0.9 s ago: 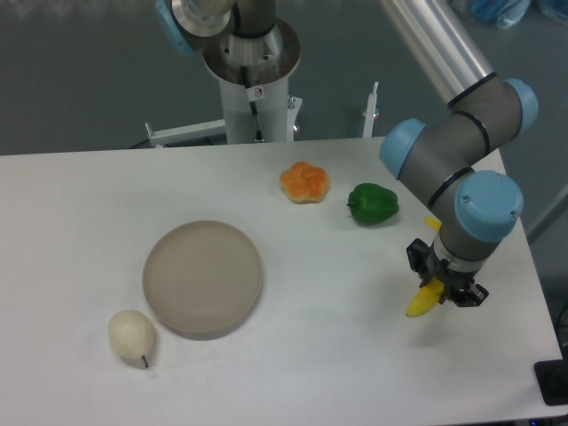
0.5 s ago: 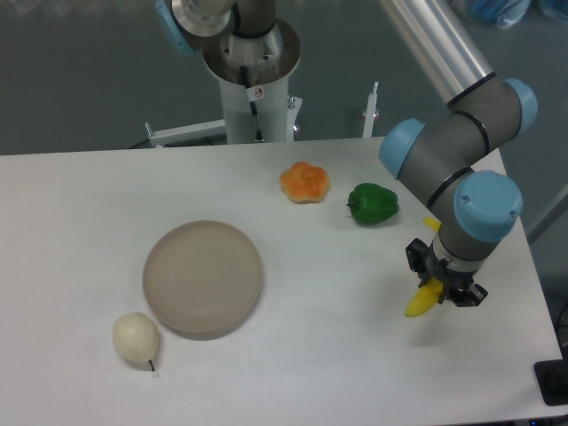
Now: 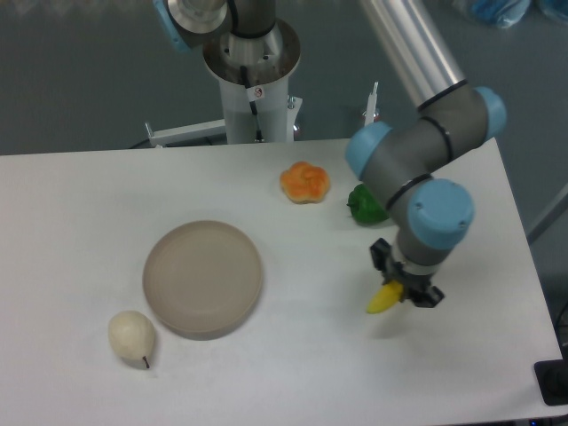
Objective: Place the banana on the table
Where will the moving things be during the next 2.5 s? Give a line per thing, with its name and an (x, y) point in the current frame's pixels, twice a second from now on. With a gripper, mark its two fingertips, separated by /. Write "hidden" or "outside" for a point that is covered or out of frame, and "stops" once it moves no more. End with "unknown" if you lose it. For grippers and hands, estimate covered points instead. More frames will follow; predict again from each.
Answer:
yellow banana: (405, 273) (352, 259) (330, 253) (328, 251) (326, 249) (324, 248)
gripper: (400, 290)/(400, 290) (334, 275)/(334, 275) (314, 265)/(313, 264) (326, 271)/(304, 250) (376, 278)/(339, 249) (437, 301)/(396, 271)

